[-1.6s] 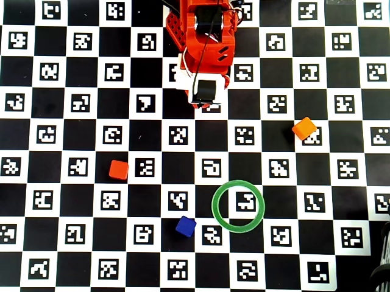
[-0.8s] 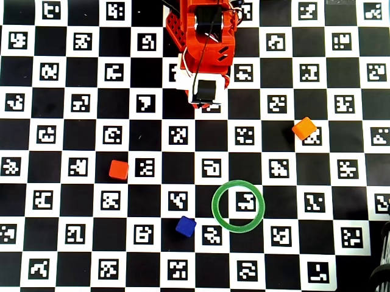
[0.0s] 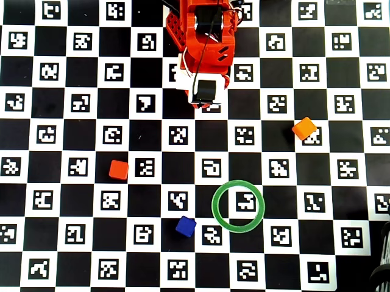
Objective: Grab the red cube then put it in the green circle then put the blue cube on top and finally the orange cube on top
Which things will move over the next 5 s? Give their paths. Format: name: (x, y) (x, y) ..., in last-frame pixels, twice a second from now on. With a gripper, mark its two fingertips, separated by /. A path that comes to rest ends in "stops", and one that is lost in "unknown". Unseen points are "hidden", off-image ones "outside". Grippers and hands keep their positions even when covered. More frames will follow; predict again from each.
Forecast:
red robot gripper: (197, 107)/(202, 108) (197, 107)/(202, 108) (197, 107)/(202, 108) (197, 107)/(202, 108) (197, 107)/(202, 108) (198, 106)/(203, 107) (200, 105)/(205, 106) (187, 122)/(193, 126) (151, 138)/(150, 161) (134, 148)/(130, 179) (123, 156)/(117, 193)

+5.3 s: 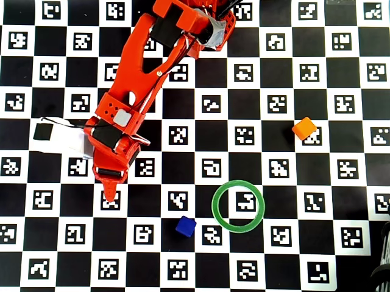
red robot gripper: (117, 161)/(110, 201) (119, 160)/(107, 202) (120, 160)/(105, 203) (121, 160)/(112, 185) (119, 158)/(112, 177) (171, 167)/(168, 186) (237, 179)/(238, 199) (247, 191)/(249, 211) (245, 198)/(246, 219) (242, 199)/(243, 221) (239, 199)/(240, 220)

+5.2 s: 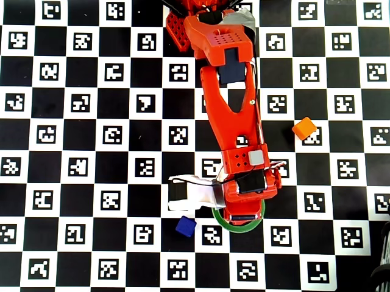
red robot gripper: (238, 198)/(239, 220) (238, 198)/(238, 225) (237, 197)/(237, 232) (228, 201)/(224, 244) (191, 211)/(183, 256) (188, 213)/(179, 254) (190, 215)/(177, 257) (192, 217)/(170, 259) (190, 217)/(175, 246) (188, 218)/(177, 239) (213, 208)/(208, 228)

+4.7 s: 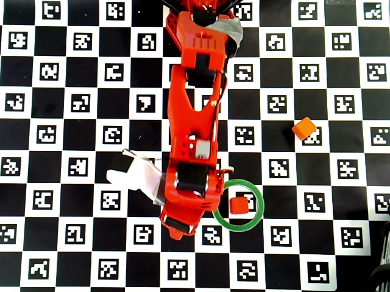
red robot gripper: (186, 218)/(175, 239) (231, 201)/(229, 221) (237, 200)/(237, 221) (244, 200)/(245, 221) (241, 200)/(242, 221) (241, 200)/(241, 221) (241, 199)/(240, 228) (242, 195)/(240, 231) (252, 176)/(248, 211) (272, 155)/(270, 192) (291, 134)/(293, 172)

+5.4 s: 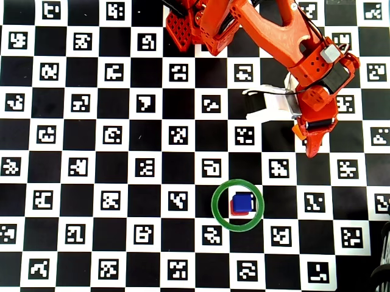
orange cube: (304, 128) (304, 128) (304, 128) (304, 128) (305, 128) (305, 132) (306, 139) hidden hidden hidden hidden
red robot gripper: (307, 117)/(311, 157) (303, 118)/(309, 159) (302, 119)/(316, 159) (301, 119)/(318, 153) (300, 120)/(315, 142) (301, 125)/(314, 145) (289, 148)/(297, 170) (263, 178)/(264, 200) (252, 193)/(253, 214) (246, 198)/(246, 224) (247, 199)/(245, 235)

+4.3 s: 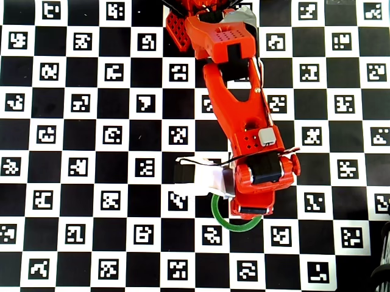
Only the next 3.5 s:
red robot gripper: (246, 198)/(247, 219) (247, 198)/(246, 230) (248, 199)/(245, 242) (234, 184)/(233, 218) (211, 157)/(214, 172) (198, 136)/(203, 138) (198, 122)/(204, 124) (199, 109)/(204, 110)

